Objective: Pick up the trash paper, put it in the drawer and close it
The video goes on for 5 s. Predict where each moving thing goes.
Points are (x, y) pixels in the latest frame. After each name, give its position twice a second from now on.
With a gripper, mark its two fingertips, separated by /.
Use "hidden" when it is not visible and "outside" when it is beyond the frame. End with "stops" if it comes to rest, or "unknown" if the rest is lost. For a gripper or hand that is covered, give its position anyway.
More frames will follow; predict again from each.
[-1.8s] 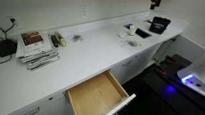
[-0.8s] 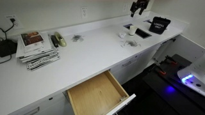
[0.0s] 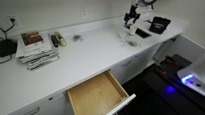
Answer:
crumpled white paper: (122, 35) (122, 35) (122, 35) (122, 35) (122, 35) (121, 33) (120, 31) (117, 30) (115, 31) (110, 44) (104, 60)
gripper: (133, 23)/(126, 24) (130, 26)/(123, 27) (127, 29)/(120, 31) (126, 31)/(119, 33) (123, 34)/(120, 34) (121, 34)/(120, 34) (118, 30)/(117, 31) (115, 29)/(114, 29) (114, 30)/(114, 30) (103, 37)/(103, 38) (100, 62)/(100, 63)

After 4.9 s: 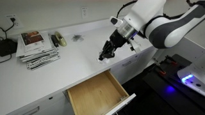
crumpled white paper: (103, 58) (105, 75) (106, 75) (96, 97) (90, 111) stops
gripper: (100, 59)/(100, 60) (102, 76)/(103, 76) (103, 75)/(104, 76) (96, 73)/(99, 78) (92, 66)/(98, 74) (93, 67)/(99, 75) (107, 88)/(120, 98) (117, 100)/(135, 110) (120, 99)/(139, 107) (131, 114)/outside (124, 107)/(130, 106)

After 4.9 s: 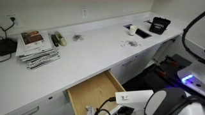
crumpled white paper: (90, 112) (90, 112) (90, 112) (90, 112) (89, 110) (86, 105) (82, 97) (79, 90) (77, 86) hidden hidden
wooden drawer with white front: (99, 96) (99, 96) (99, 96) (99, 96) (98, 95) (95, 92) (91, 86) (88, 82) (86, 79) (84, 77) (84, 77)
gripper: (126, 107)/(133, 107) (123, 106)/(125, 106) (120, 110)/(120, 110) (116, 114)/(116, 114) (115, 113)/(116, 113) (112, 106)/(112, 106) (107, 97)/(107, 97) (103, 90)/(103, 90) (101, 85)/(101, 85) (100, 81)/(100, 81) (102, 87)/(102, 87)

